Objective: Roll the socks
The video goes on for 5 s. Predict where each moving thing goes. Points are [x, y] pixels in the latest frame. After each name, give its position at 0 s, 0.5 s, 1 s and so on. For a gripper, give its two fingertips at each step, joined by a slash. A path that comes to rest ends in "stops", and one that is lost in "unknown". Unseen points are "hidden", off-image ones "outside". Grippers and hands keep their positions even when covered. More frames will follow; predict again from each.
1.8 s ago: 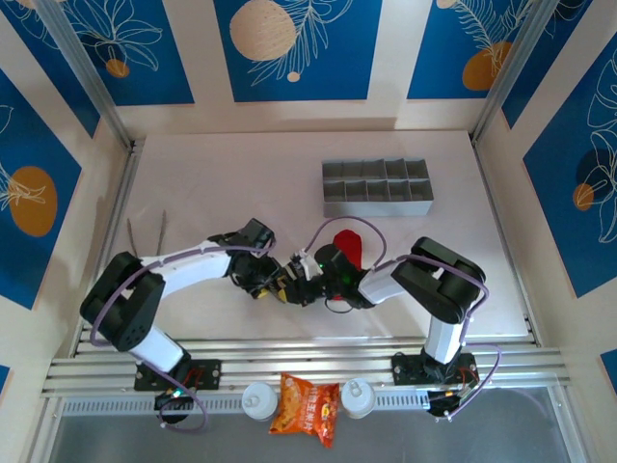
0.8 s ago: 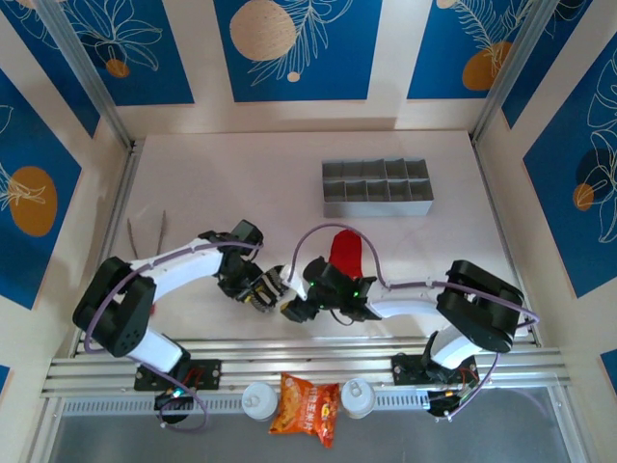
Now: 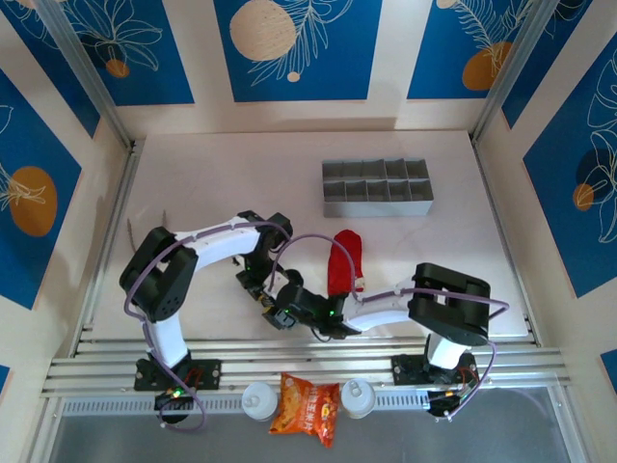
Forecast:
dark striped socks: [281, 291] [281, 291] [280, 291] [277, 289] [279, 287] [280, 285] [280, 284] [282, 282] stops
robot's left gripper: [262, 299]/[267, 295] [260, 299]/[267, 294] [257, 289]/[278, 270] [253, 292]/[269, 279] [264, 297]/[280, 287] [261, 294]/[280, 281] [258, 292]/[275, 277] [273, 283]/[274, 282] [275, 283]/[278, 281] [277, 288]/[280, 286] [276, 287]/[279, 286]
robot's right gripper: [269, 308]/[283, 291] [272, 300]/[274, 298] [274, 300]/[276, 299] [281, 298]/[283, 298] [281, 295]/[282, 295] [285, 292]/[286, 292] [286, 292]/[287, 292] [286, 289]/[288, 289] [297, 305]/[310, 288] [286, 298]/[300, 280] [290, 294]/[294, 290]

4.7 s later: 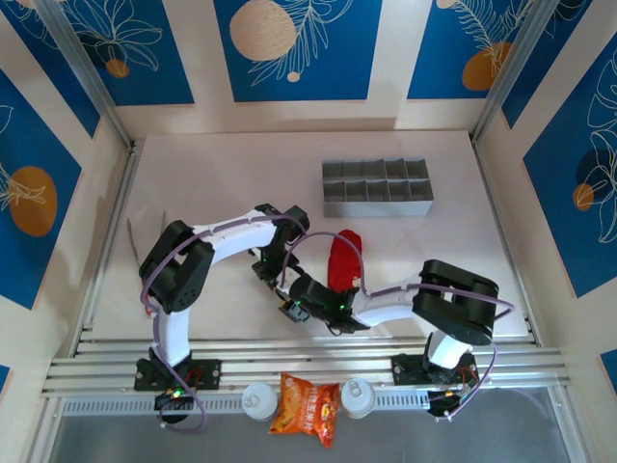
dark striped socks: [286, 281] [285, 279] [284, 278] [285, 279] [287, 280] [286, 286] [284, 288] [281, 286] [277, 282] [272, 277] [271, 280]
robot's left gripper: [277, 288]/[280, 286] [272, 288]/[282, 282] [257, 283]/[282, 263] [266, 287]/[283, 270] [282, 281]/[287, 275] [274, 288]/[277, 285] [274, 288]/[278, 286] [273, 288]/[278, 285] [255, 293]/[278, 275] [254, 283]/[272, 260] [261, 286]/[274, 266]
robot's right gripper: [286, 301]/[299, 283] [291, 293]/[293, 291] [289, 291]/[293, 289] [291, 289]/[294, 287] [292, 287]/[294, 286] [298, 311]/[310, 294] [284, 304]/[297, 283] [289, 294]/[290, 292] [283, 294]/[286, 290] [279, 294]/[282, 291] [279, 291]/[282, 289]

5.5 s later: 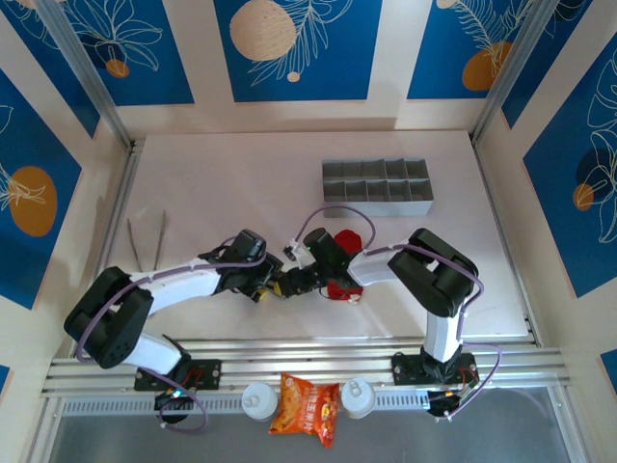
dark striped socks: [272, 283] [278, 276] [281, 276] [283, 267] [285, 251] [286, 236] [288, 234] [289, 236] [301, 226] [318, 210] [336, 193]
robot's left gripper: [266, 290]/[279, 270] [277, 280]/[280, 276] [279, 276]/[281, 273] [275, 258]/[277, 253] [282, 239]/[283, 234] [284, 231]/[285, 226] [287, 235]/[288, 229] [289, 238]/[290, 233] [290, 238]/[292, 233] [291, 241]/[297, 221] [277, 230]/[290, 206]
robot's right gripper: [279, 289]/[283, 288] [282, 289]/[285, 289] [291, 288]/[302, 285] [292, 261]/[316, 276] [281, 224]/[293, 254] [280, 226]/[289, 257] [288, 224]/[296, 246] [290, 230]/[299, 246] [292, 231]/[299, 240] [298, 228]/[306, 234] [335, 211]/[343, 215]

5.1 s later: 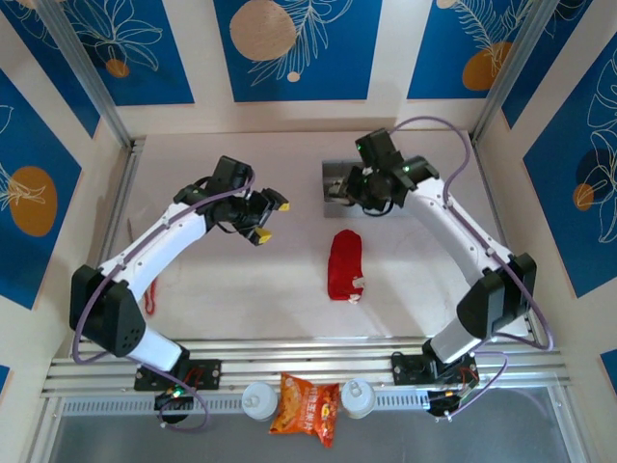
red socks: [345, 266] [345, 266] [345, 266] [345, 266] [345, 266] [345, 266] [345, 266] [345, 266] [345, 266] [345, 266] [328, 264]
robot's left gripper: [272, 233]/[286, 210] [238, 231]/[257, 213] [223, 236]/[242, 219] [222, 238]/[242, 221] [222, 240]/[242, 223] [223, 242]/[242, 225] [221, 242]/[241, 225] [220, 242]/[239, 225] [220, 242]/[239, 225] [231, 244]/[249, 228] [234, 266]/[251, 250]
robot's right gripper: [345, 194]/[353, 198] [336, 185]/[344, 186] [332, 189]/[340, 190] [330, 196]/[338, 195] [330, 196]/[339, 196] [325, 194]/[342, 194] [324, 194]/[343, 193] [335, 177]/[337, 177] [335, 190]/[336, 191] [353, 215]/[365, 217] [328, 280]/[340, 282]

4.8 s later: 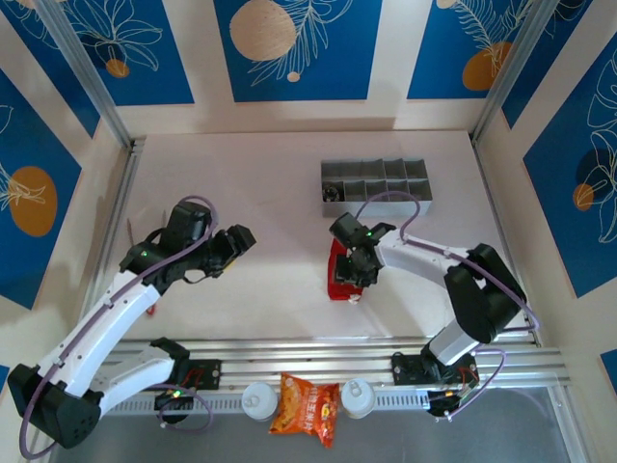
red socks: [345, 266] [308, 261] [290, 260] [290, 260] [289, 260] [286, 262] [283, 264] [279, 267] [275, 271] [271, 275] [267, 270]
robot's left gripper: [236, 258]/[253, 242] [227, 277]/[244, 262] [230, 289]/[245, 273] [228, 278]/[240, 262] [233, 286]/[243, 268] [256, 301]/[266, 279] [268, 298]/[275, 279] [268, 295]/[268, 294] [259, 303]/[259, 302] [258, 303]/[258, 302] [256, 305]/[259, 294]
robot's right gripper: [341, 279]/[354, 281] [288, 276]/[300, 277] [289, 289]/[302, 272] [300, 296]/[300, 273] [295, 287]/[295, 283] [287, 288]/[287, 288] [281, 288]/[281, 288] [282, 299]/[286, 292] [282, 313]/[286, 294] [272, 310]/[275, 296] [271, 296]/[272, 295]

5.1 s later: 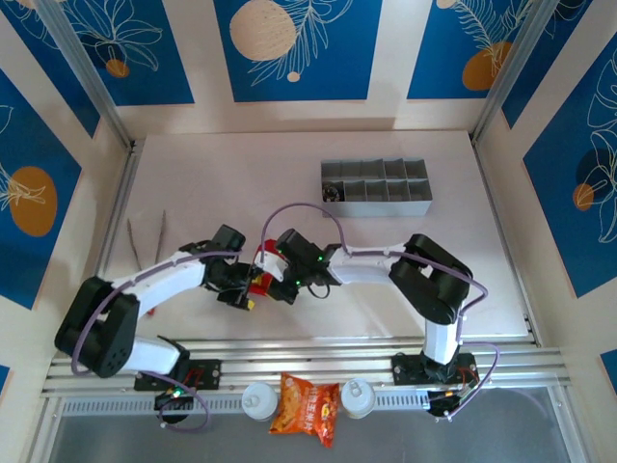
red socks: [266, 269] [267, 264] [268, 264] [270, 264] [271, 263] [273, 263] [275, 263] [278, 263] [280, 264] [283, 265] [291, 268]
robot's left gripper: [252, 303]/[258, 287] [244, 298]/[249, 282] [250, 290]/[255, 276] [250, 283]/[255, 272] [252, 286]/[258, 276] [253, 287]/[260, 277] [253, 286]/[261, 277] [254, 286]/[262, 277] [247, 286]/[259, 269] [247, 288]/[259, 268] [267, 288]/[277, 271]
robot's right gripper: [269, 292]/[270, 291] [267, 286]/[268, 286] [269, 285]/[270, 285] [269, 283]/[270, 283] [269, 283]/[270, 283] [277, 283]/[285, 278] [277, 299]/[279, 278] [273, 284]/[272, 278] [268, 284]/[268, 283] [282, 285]/[283, 283] [287, 286]/[288, 285]

